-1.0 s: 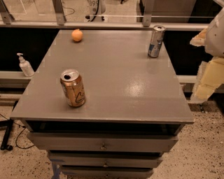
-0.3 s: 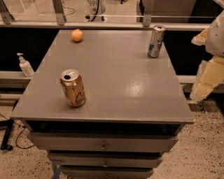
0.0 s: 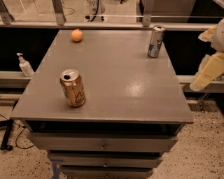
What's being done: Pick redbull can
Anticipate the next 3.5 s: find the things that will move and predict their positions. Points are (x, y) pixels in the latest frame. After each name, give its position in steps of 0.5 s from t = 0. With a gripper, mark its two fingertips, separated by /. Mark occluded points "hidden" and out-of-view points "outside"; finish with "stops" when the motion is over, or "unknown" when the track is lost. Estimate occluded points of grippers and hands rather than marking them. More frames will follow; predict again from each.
silver and blue Red Bull can: (156, 42) (156, 42) (156, 42) (156, 42) (156, 42) (156, 36) (155, 31) (154, 27)
robot gripper: (193, 87)/(199, 37) (181, 70)/(197, 32) (167, 56)/(188, 29) (156, 46)/(176, 27) (149, 40)/(164, 26) (149, 32)/(161, 21) (149, 24)/(157, 17) (149, 19)/(155, 14)

